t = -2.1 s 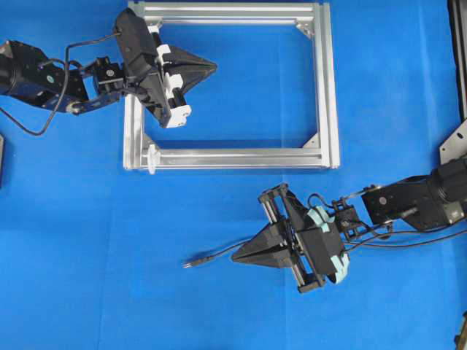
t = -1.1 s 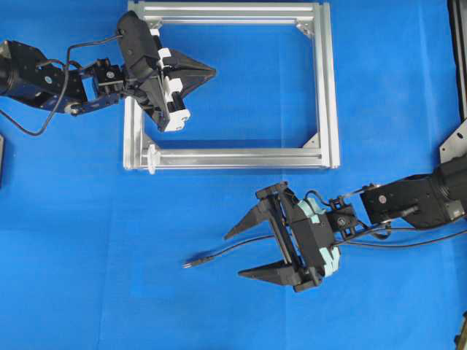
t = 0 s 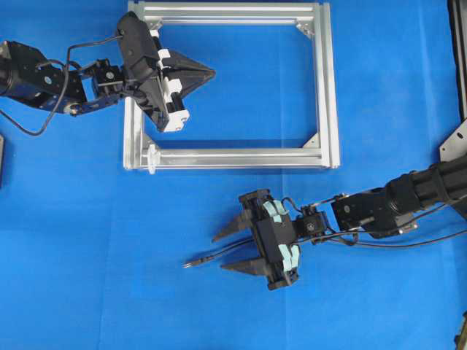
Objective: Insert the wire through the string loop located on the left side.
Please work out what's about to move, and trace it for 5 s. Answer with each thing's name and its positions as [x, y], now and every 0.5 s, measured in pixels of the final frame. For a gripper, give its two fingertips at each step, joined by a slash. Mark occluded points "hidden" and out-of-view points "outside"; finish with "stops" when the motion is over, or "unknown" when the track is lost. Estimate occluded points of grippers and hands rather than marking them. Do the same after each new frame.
black wire with plug: [325, 241] [325, 243] [326, 239] [327, 235] [328, 235] [328, 235] [328, 221] [328, 195] [322, 194] [316, 193] [311, 191]
robot's right gripper: [223, 271]/[215, 242] [219, 256]/[219, 255] [222, 254]/[221, 253] [229, 250]/[228, 249] [229, 250]/[228, 249] [229, 250]/[229, 249] [231, 246]/[231, 244] [229, 180]/[229, 179] [229, 163]/[229, 162] [210, 166]/[210, 165] [193, 163]/[193, 162]

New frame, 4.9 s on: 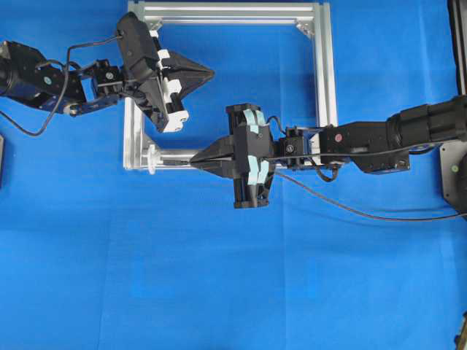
black wire with plug: [312, 191] [311, 190] [311, 190] [311, 190] [310, 190] [297, 193] [291, 195] stops
robot's left gripper: [213, 73]/[214, 76] [213, 73]/[214, 76] [213, 72]/[214, 75] [213, 73]/[214, 75] [213, 73]/[214, 76] [212, 72]/[214, 75] [213, 72]/[214, 75] [176, 73]/[177, 76] [105, 62]/[106, 65] [119, 125]/[119, 129] [120, 142]/[120, 146]
robot's right gripper: [193, 164]/[193, 163] [193, 161]/[193, 160] [193, 162]/[193, 161] [193, 162]/[193, 161] [192, 161]/[192, 161] [163, 161]/[163, 160] [152, 162]/[152, 161] stops

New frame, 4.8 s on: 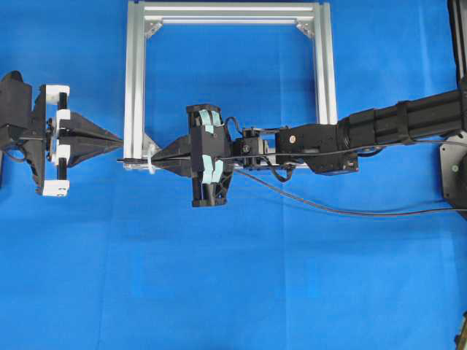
black wire with plug: [291, 196] [291, 196] [291, 196] [291, 196] [291, 196] [291, 196] [291, 196] [290, 194] [280, 202] [259, 208] [249, 208]
robot's left gripper: [119, 142]/[119, 145] [120, 127]/[120, 162] [129, 129]/[129, 177] [141, 141]/[141, 186] [141, 142]/[141, 185] [142, 160]/[142, 167] [142, 160]/[142, 167] [142, 160]/[142, 167] [123, 154]/[123, 160] [78, 136]/[78, 143] [52, 131]/[51, 138]
robot's right gripper: [153, 162]/[153, 161] [153, 162]/[153, 161] [153, 161]/[153, 160] [153, 162]/[153, 161] [153, 161]/[153, 160] [153, 161]/[153, 161] [154, 165]/[154, 157] [154, 185]/[157, 136] stops

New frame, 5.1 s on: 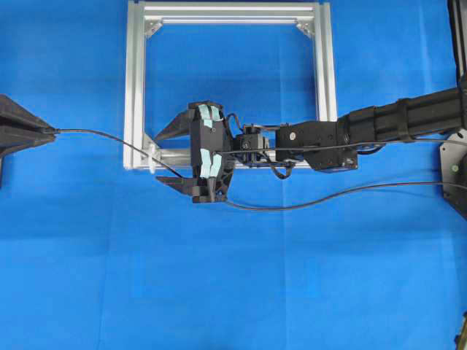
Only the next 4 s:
robot's left gripper: [53, 130]/[53, 138] [53, 133]/[53, 141] [55, 115]/[51, 166] stops
robot's right gripper: [154, 182]/[157, 133] [154, 182]/[157, 133] [154, 182]/[157, 133] [150, 175]/[153, 124] [150, 160]/[154, 105] stops

